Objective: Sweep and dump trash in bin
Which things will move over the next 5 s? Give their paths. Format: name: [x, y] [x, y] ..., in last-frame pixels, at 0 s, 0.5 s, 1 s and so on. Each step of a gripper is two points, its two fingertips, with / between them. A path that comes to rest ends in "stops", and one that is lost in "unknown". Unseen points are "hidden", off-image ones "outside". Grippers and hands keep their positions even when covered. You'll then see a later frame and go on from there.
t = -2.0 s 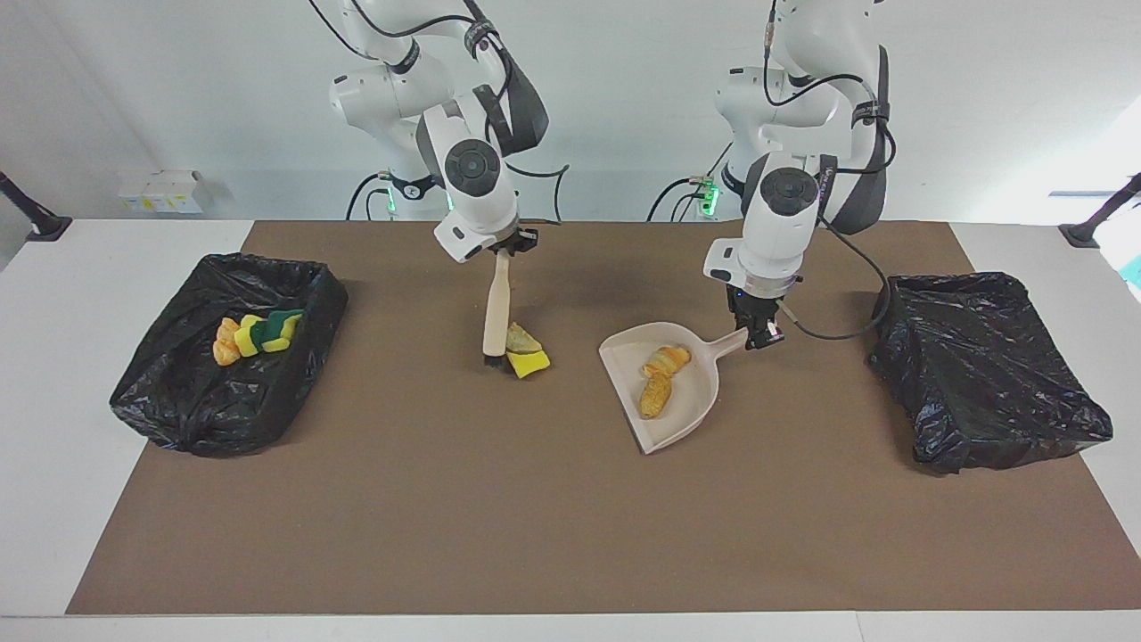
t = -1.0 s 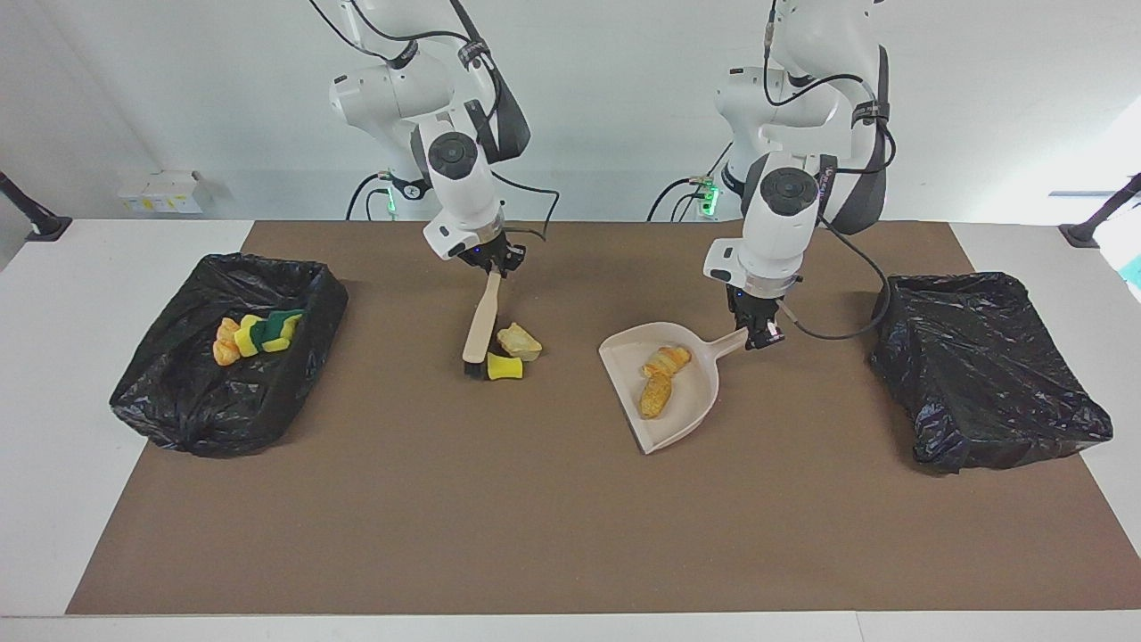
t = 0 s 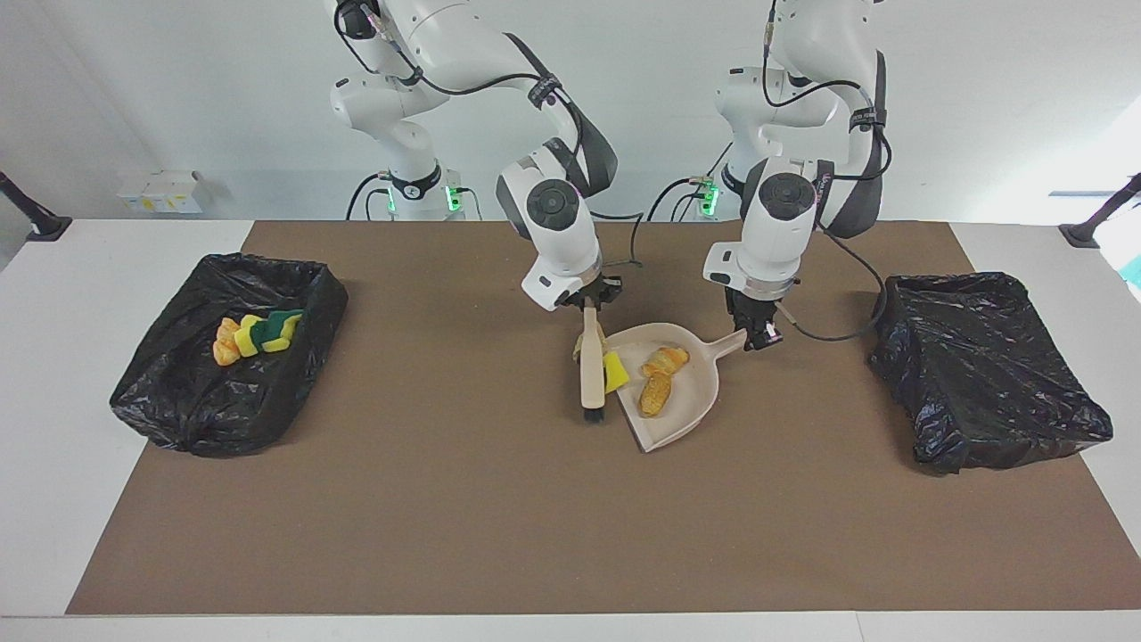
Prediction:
beige hand brush: [592, 362] [619, 347] [626, 335] [575, 348] [588, 344] [599, 334] [589, 307] [594, 277] [608, 268] stops
beige dustpan: [663, 378] [661, 381] [662, 385] [661, 386] [658, 383] [663, 387] [685, 402] [745, 414] [837, 407] [943, 377] [1020, 339]
yellow and green sponge: [613, 371] [630, 382] [642, 389] [640, 386] [642, 389] [650, 396] [677, 412] [742, 429] [840, 425] [950, 392] [1022, 350]
pale bread wedge: [590, 348] [597, 367] [602, 381] [601, 381] [624, 371] [642, 369] [664, 384] [717, 402] [806, 400] [912, 369] [985, 327]
small toy croissant: [665, 362] [663, 365] [661, 369] [660, 368] [663, 369] [673, 375] [698, 389] [754, 399] [841, 391] [941, 360] [1021, 325]
golden brown nugget: [654, 396] [660, 402] [666, 407] [665, 406] [662, 406] [676, 417] [711, 435] [782, 447] [884, 439] [994, 407] [1070, 370]
robot's left gripper: [740, 336]/[749, 349] [739, 336]/[748, 349] [730, 335]/[741, 347] [730, 336]/[741, 348] [730, 337]/[739, 349] [732, 339]/[742, 351] [745, 344]/[757, 356] [787, 347]/[803, 356] [862, 326]/[881, 333] [969, 294]/[989, 303] [1077, 256]/[1098, 265]
robot's right gripper: [586, 309]/[599, 308] [631, 298]/[644, 296] [618, 271]/[632, 269] [558, 293]/[571, 293] [564, 296]/[576, 293] [592, 279]/[604, 275] [560, 252]/[573, 249] [580, 211]/[593, 210] [596, 216]/[608, 214] [597, 227]/[608, 227] [579, 220]/[621, 220]

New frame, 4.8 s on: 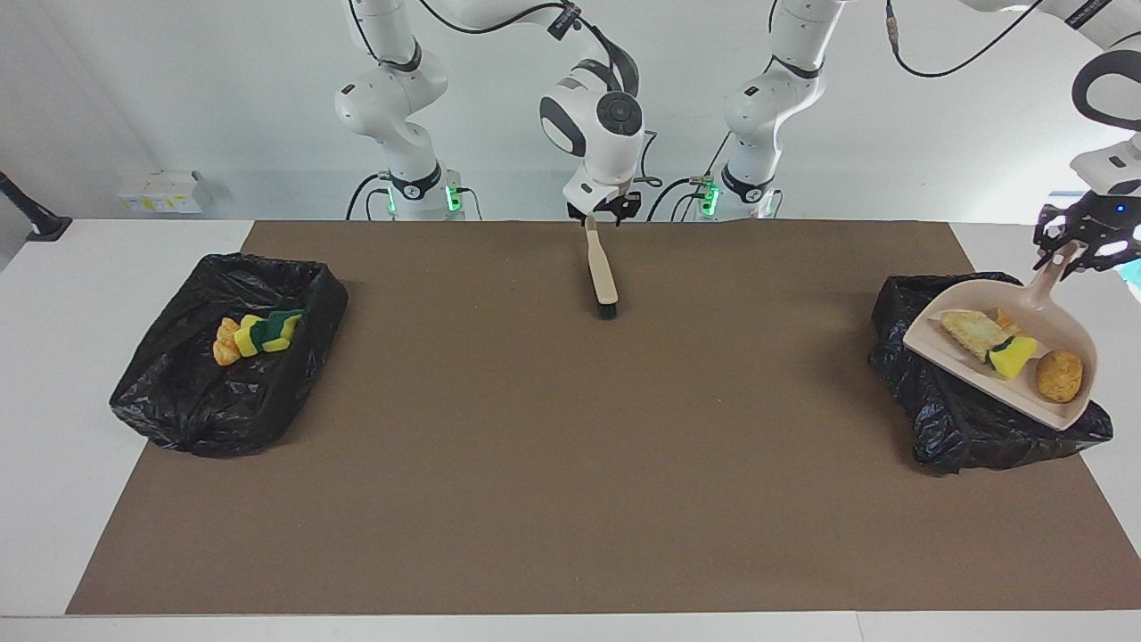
beige dustpan: [1007, 344] [1044, 330] [1048, 332] [1064, 323] [1067, 318] [1041, 319] [936, 348] [788, 378] [673, 402] [613, 433] [597, 430]
yellow and green sponge: [1013, 355] [1041, 341] [1017, 348] [957, 375] stops
pale bread wedge: [973, 332] [1007, 318] [992, 324] [936, 344] stops
small toy croissant: [1004, 330] [1053, 316] [1043, 326] [968, 347] stops
golden brown nugget: [1059, 374] [1091, 362] [1061, 374] [986, 387] stops
robot's left gripper: [1043, 266]/[1064, 275] [1119, 251]/[1139, 261] outside outside outside outside [1001, 257]/[1025, 266] [789, 277]/[810, 281] [656, 311]/[675, 312] [606, 345]/[623, 346] [580, 344]/[597, 345]
robot's right gripper: [585, 224]/[616, 224] [563, 217]/[609, 219] [503, 220]/[555, 218] [421, 229]/[479, 219] [330, 246]/[390, 229] [263, 259]/[328, 247] [260, 254]/[325, 255] [283, 249]/[345, 250] [289, 245]/[351, 245] stops

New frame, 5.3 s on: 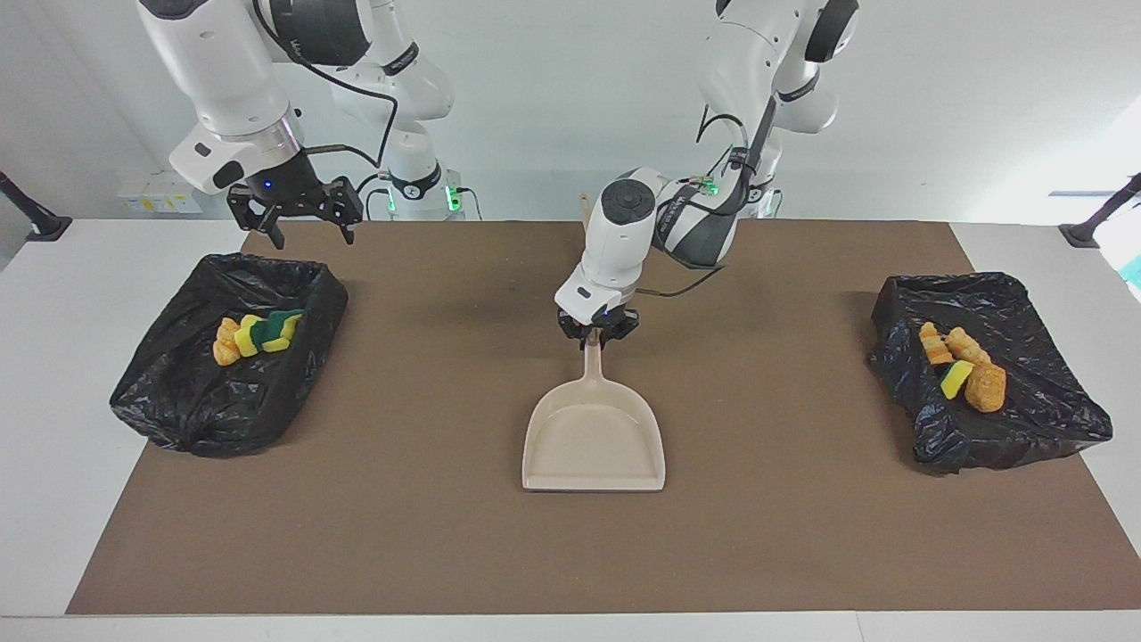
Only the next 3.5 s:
robot's left gripper: [582, 347]/[599, 347] [587, 359]/[628, 355] [658, 361]/[709, 357] [755, 311]/[811, 314] [826, 251]/[885, 253] [858, 202]/[920, 202] [864, 202]/[925, 201] [881, 207]/[942, 205]

